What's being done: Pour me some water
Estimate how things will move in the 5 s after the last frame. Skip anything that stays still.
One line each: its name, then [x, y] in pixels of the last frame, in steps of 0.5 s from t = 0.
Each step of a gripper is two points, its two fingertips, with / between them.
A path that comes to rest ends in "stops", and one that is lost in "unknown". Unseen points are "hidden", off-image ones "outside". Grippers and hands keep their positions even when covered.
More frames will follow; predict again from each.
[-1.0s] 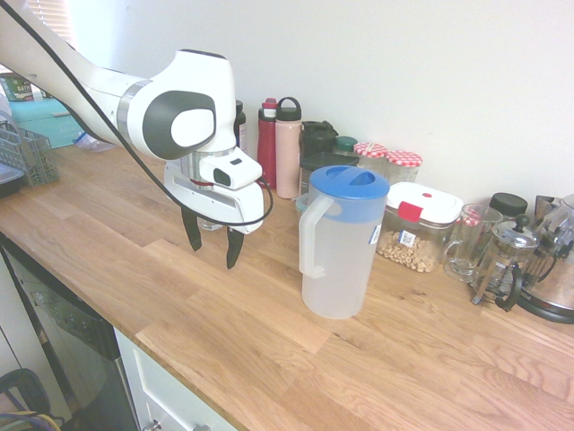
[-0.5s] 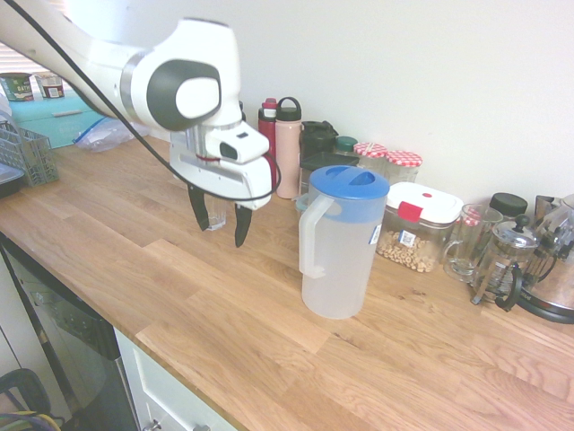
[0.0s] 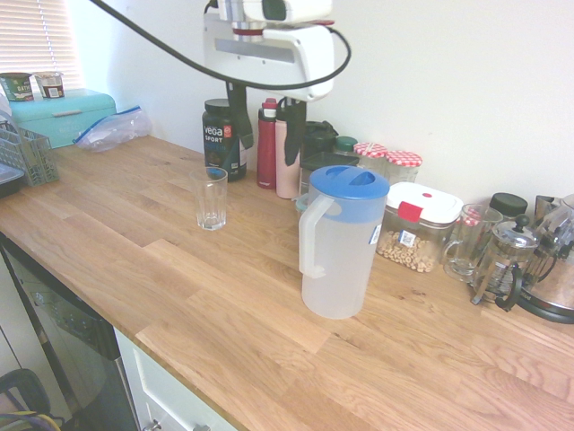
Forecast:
translucent pitcher with blue lid: [342, 242] [342, 242] [342, 242] [342, 242] [341, 237] [339, 230] [337, 224] [288, 181] [236, 163] [219, 170] [220, 189]
gripper: [287, 159]/[249, 144] [331, 199]/[291, 178] [335, 230]/[294, 209] [331, 237]/[295, 220] [319, 234]/[301, 225] [313, 232]/[309, 230] [315, 219]/[311, 218] [266, 167]/[261, 166] [219, 148]/[214, 149] [222, 140]/[217, 141] [216, 151]/[212, 153]

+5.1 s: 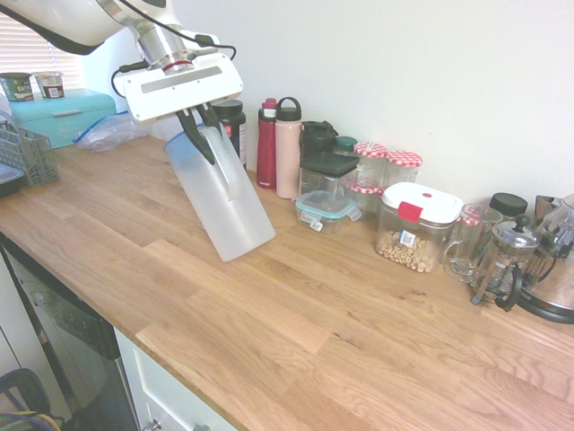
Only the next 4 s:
translucent pitcher with blue lid: [220, 191] [239, 189] [248, 190] [256, 192] [270, 190] [283, 189] [315, 204] [343, 223] [343, 236]
gripper: [219, 152]/[215, 154] [231, 139]/[227, 141] [240, 149]/[237, 151] [236, 136]/[233, 138] [230, 86]/[225, 88] [273, 152]/[268, 153] [307, 186]/[302, 185] [318, 214]/[314, 213] [319, 228]/[315, 226]

